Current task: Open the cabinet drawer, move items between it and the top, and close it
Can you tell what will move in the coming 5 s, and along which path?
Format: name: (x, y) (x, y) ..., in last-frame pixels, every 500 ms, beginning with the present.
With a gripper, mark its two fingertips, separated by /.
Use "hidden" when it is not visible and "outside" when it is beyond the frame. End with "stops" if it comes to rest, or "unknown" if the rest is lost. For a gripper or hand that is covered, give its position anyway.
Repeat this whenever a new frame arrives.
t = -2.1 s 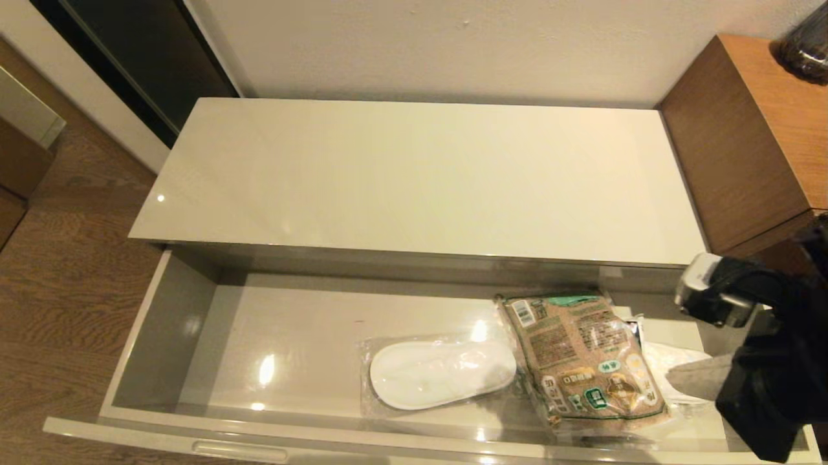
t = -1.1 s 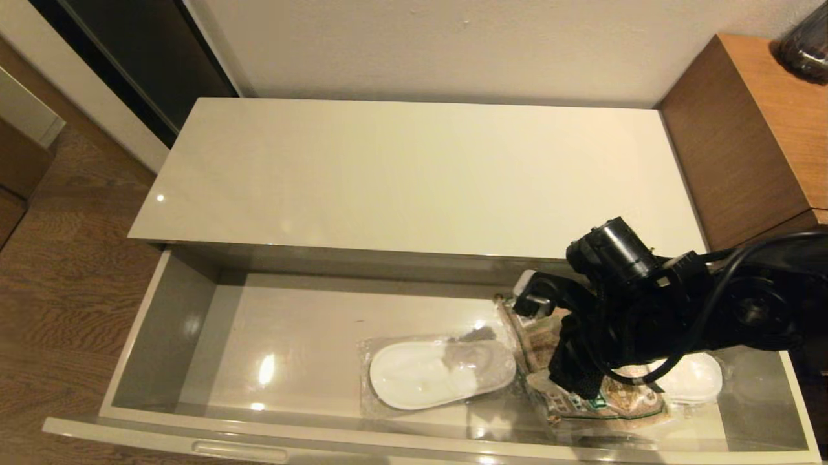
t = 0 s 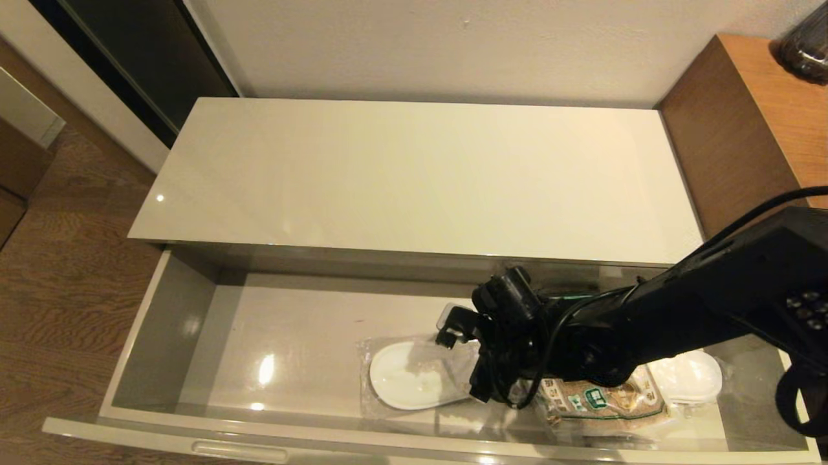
white slippers in plastic wrap: (441, 373) (441, 373) (441, 374) (440, 375) (438, 375) (438, 374) (440, 370) (448, 357) (463, 337) (468, 334) (473, 329)
black robot gripper: (458, 391)/(474, 349) (454, 391)/(470, 344) (443, 392)/(459, 342) (439, 396)/(454, 345) (436, 392)/(448, 352) (434, 386)/(441, 364) (435, 378)/(440, 366) (441, 365)/(447, 353) (456, 345)/(461, 334) (463, 342)/(468, 330) (471, 337)/(476, 325)

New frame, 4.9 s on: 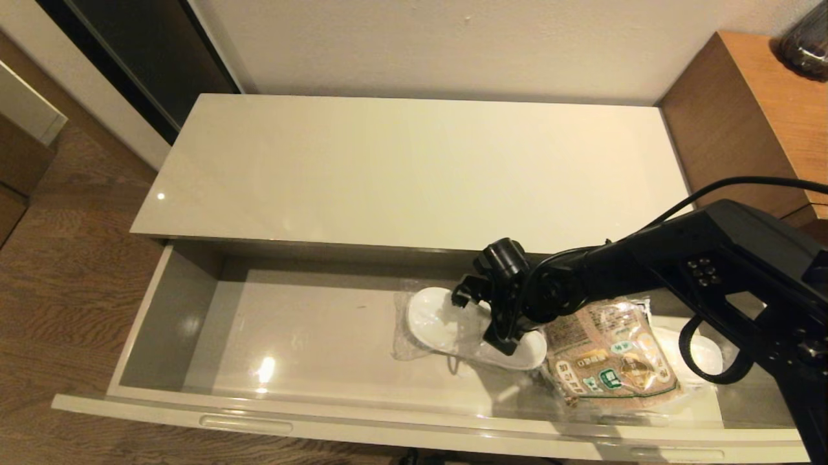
white slippers in plastic wrap: (472, 329) (477, 326) (485, 320) (493, 316) (501, 312) (510, 308) (533, 312) (553, 270) (587, 173) (605, 169) (603, 172)
black robot gripper: (470, 337)/(475, 325) (475, 335)/(481, 324) (483, 329)/(489, 318) (491, 326)/(497, 314) (499, 322)/(506, 311) (509, 320)/(515, 308) (534, 326)/(541, 315) (555, 284)/(561, 273) (585, 183)/(591, 171) (601, 180)/(610, 164) (601, 189)/(620, 153)

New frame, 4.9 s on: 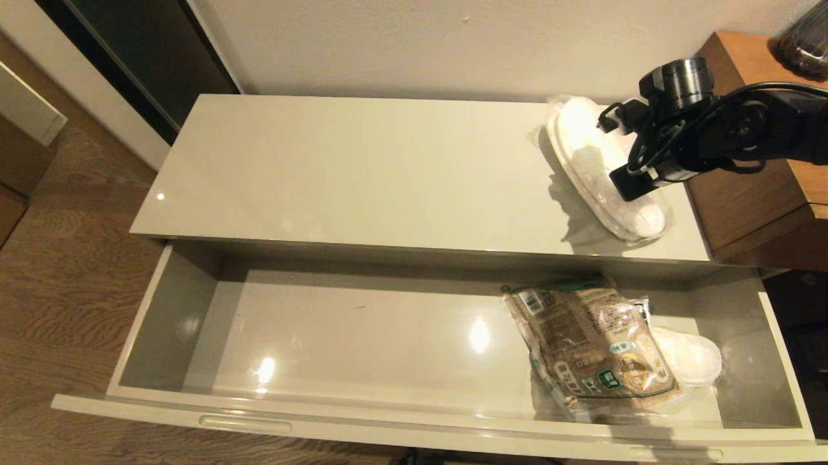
white slippers in plastic wrap: (604, 171) (596, 178) (591, 180) stops
glossy cream cabinet drawer: (454, 347) (454, 347) (454, 347) (454, 347) (454, 347) (454, 347) (454, 347) (454, 347) (454, 347) (454, 344) (458, 305)
black robot gripper: (599, 189)/(617, 155) (617, 190)/(640, 143) (648, 226)/(669, 176) (652, 290)/(671, 241) (634, 361)/(652, 313) (616, 431)/(634, 385) (618, 453)/(635, 414) (624, 462)/(641, 432) (613, 462)/(632, 447) (594, 450)/(617, 436) (575, 355)/(599, 343)

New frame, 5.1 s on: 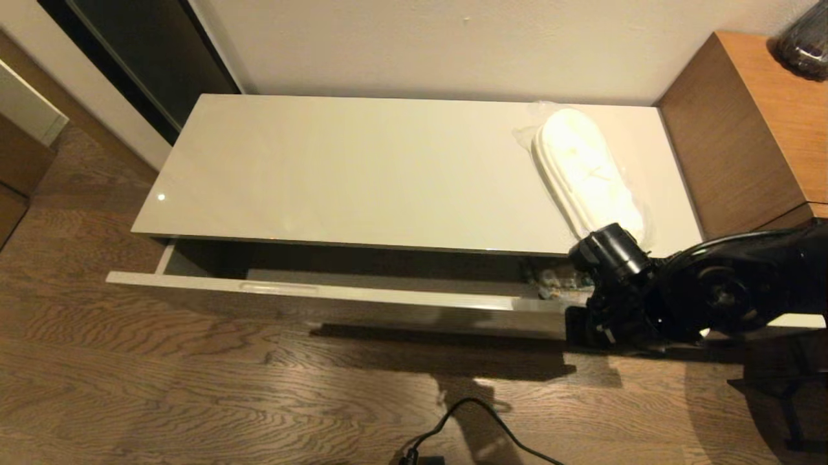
white slippers in plastic wrap: (589, 180) (589, 180) (589, 180) (589, 180) (589, 180) (589, 180) (589, 180) (590, 179) (592, 178) (604, 179) (617, 180)
glossy cream cabinet drawer: (459, 294) (461, 289) (463, 284) (463, 283) (463, 283) (463, 283) (463, 283) (465, 283) (467, 283) (475, 283) (485, 283)
black robot gripper: (571, 328)/(594, 316) (586, 292)/(608, 273) (601, 257)/(622, 230) (756, 293)/(777, 255) outside outside outside outside outside outside outside

